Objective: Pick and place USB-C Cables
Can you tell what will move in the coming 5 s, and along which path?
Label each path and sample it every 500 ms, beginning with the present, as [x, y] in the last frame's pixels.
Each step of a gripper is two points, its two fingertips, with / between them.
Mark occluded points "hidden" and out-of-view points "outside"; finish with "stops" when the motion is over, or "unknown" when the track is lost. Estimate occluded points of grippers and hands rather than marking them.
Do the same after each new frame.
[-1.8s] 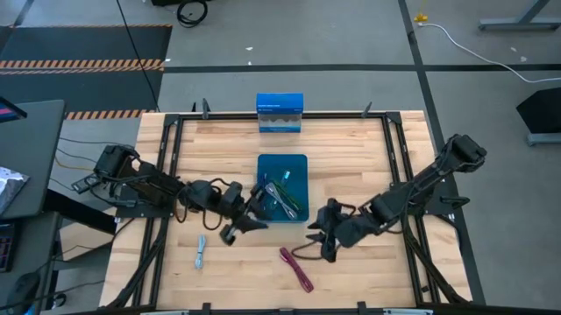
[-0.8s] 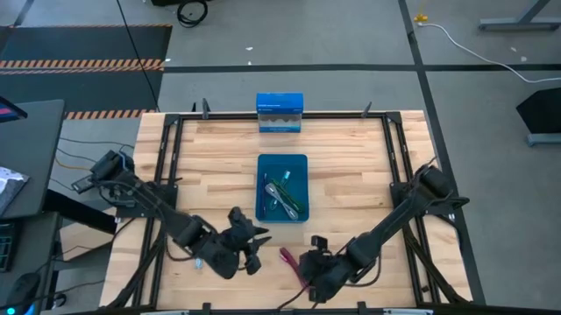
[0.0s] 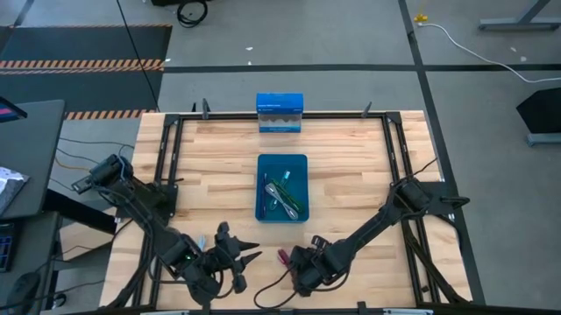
maroon bundled cable: [295, 270] [294, 270] [294, 270] [292, 274] [292, 274] [294, 270] [296, 267] [293, 232] [282, 200] [279, 192] [282, 190]
robot's left gripper: [259, 245]/[262, 252] [260, 247]/[262, 253] [260, 249]/[262, 256] [260, 249]/[263, 256] [260, 249]/[262, 256] [260, 250]/[262, 257] [260, 250]/[262, 257] [260, 251]/[262, 257] [260, 252]/[262, 259] [256, 259]/[257, 266] [254, 257]/[256, 265]
robot's right gripper: [301, 270]/[304, 262] [294, 271]/[298, 263] [289, 271]/[292, 263] [283, 259]/[287, 252] [281, 255]/[284, 249] [280, 255]/[282, 251] [278, 255]/[278, 254] [272, 221]/[272, 221] [270, 174]/[270, 174] [261, 175]/[261, 174] [272, 169]/[273, 169]

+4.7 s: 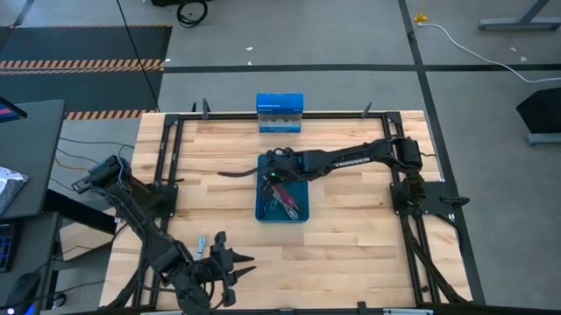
robot's left gripper: [255, 259]/[256, 266] [254, 257]/[256, 264] [254, 257]/[256, 264] [254, 254]/[256, 261] [254, 252]/[256, 259] [254, 250]/[256, 257] [254, 251]/[256, 258] [236, 251]/[240, 255] [199, 247]/[204, 249] [194, 244]/[199, 246] [192, 248]/[201, 251]
robot's right gripper: [265, 173]/[265, 172] [276, 169]/[277, 168] [276, 175]/[281, 170] [287, 189]/[291, 182] [300, 225]/[302, 216] [300, 239]/[302, 230] [307, 226]/[309, 218] [299, 223]/[300, 214] [300, 226]/[301, 217] [301, 230]/[302, 221] [302, 233]/[302, 224]

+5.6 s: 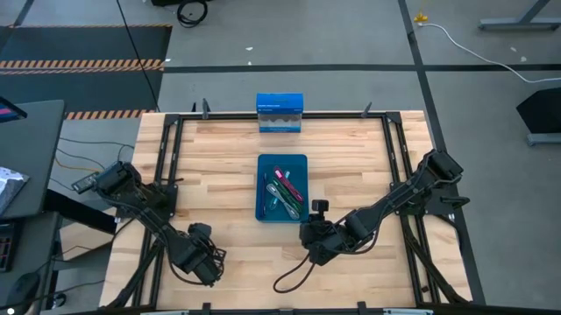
light blue bundled cable: hidden hidden hidden hidden hidden [287, 172] [294, 177] [298, 179] stops
robot's left gripper: [197, 250]/[206, 252] [199, 246]/[207, 249] [217, 234]/[218, 234] [241, 206]/[242, 206] [272, 177]/[273, 178] [288, 167]/[289, 167] [295, 172]/[296, 172] [296, 170]/[302, 174] [292, 174]/[298, 180] [285, 215]/[288, 221] [286, 230]/[287, 235]
robot's right gripper: [301, 232]/[302, 223] [301, 233]/[302, 224] [302, 235]/[302, 226] [311, 230]/[312, 220] [325, 217]/[327, 207] [327, 215]/[329, 206] [327, 216]/[329, 207] [327, 216]/[329, 207] [328, 213]/[330, 204] [327, 211]/[330, 203] [317, 218]/[319, 210]

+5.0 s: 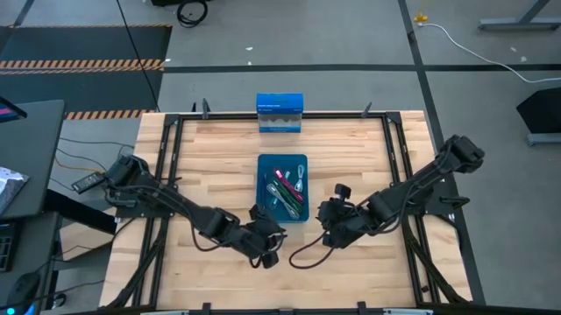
robot's left gripper: [286, 230]/[287, 235] [294, 229]/[295, 231] [299, 231]/[299, 232] [294, 233]/[294, 233] [308, 242]/[308, 242] [316, 225]/[316, 225] [280, 204]/[280, 204] [265, 207]/[265, 207] [265, 205]/[265, 206] [247, 195]/[247, 195] [241, 193]/[241, 193]
robot's right gripper: [317, 218]/[319, 210] [316, 224]/[317, 215] [317, 227]/[318, 218] [314, 238]/[313, 229] [329, 240]/[329, 231] [343, 233]/[343, 224] [346, 217]/[347, 208] [324, 207]/[325, 199] [314, 185]/[312, 178] [313, 186]/[307, 181] [309, 189]/[302, 186]

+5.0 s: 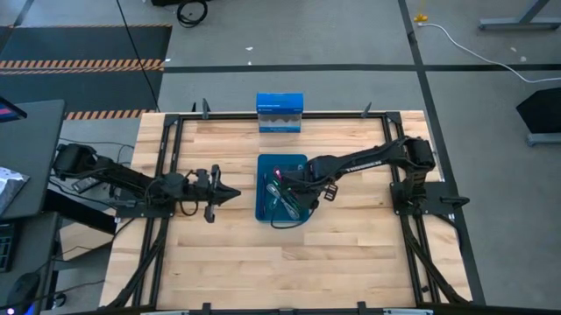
maroon bundled cable: [288, 186] [297, 187] [306, 189] [305, 191] [304, 191] hidden hidden hidden hidden hidden hidden
light blue bundled cable: [300, 179] hidden hidden hidden hidden hidden hidden [303, 203] stops
teal plastic tray: [282, 188] [290, 187] [297, 186] [296, 189] [296, 188] [293, 186] [291, 184] stops
robot's right gripper: [309, 189]/[302, 186] [308, 204]/[303, 200] [305, 214]/[304, 214] [307, 214]/[301, 206] [313, 210]/[308, 201] [308, 208]/[307, 205] [295, 212]/[295, 212] [286, 206]/[286, 205] [283, 209]/[283, 209] stops

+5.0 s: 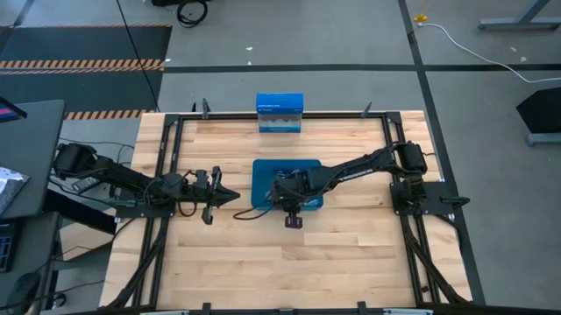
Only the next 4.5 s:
robot's left gripper: [240, 195]/[240, 196] [240, 195]/[240, 196] [241, 196]/[240, 196] [241, 196]/[241, 197] [241, 197]/[241, 197] [236, 194]/[236, 195] [230, 193]/[230, 193] [224, 190]/[224, 190] [220, 188]/[220, 188] [219, 186]/[219, 186]
robot's right gripper: [284, 211]/[284, 210] [281, 216]/[281, 210] [281, 211]/[281, 204] [312, 193]/[312, 193] [321, 188]/[321, 188] [334, 185]/[334, 185] [343, 188]/[343, 188] [352, 184]/[352, 184] stops

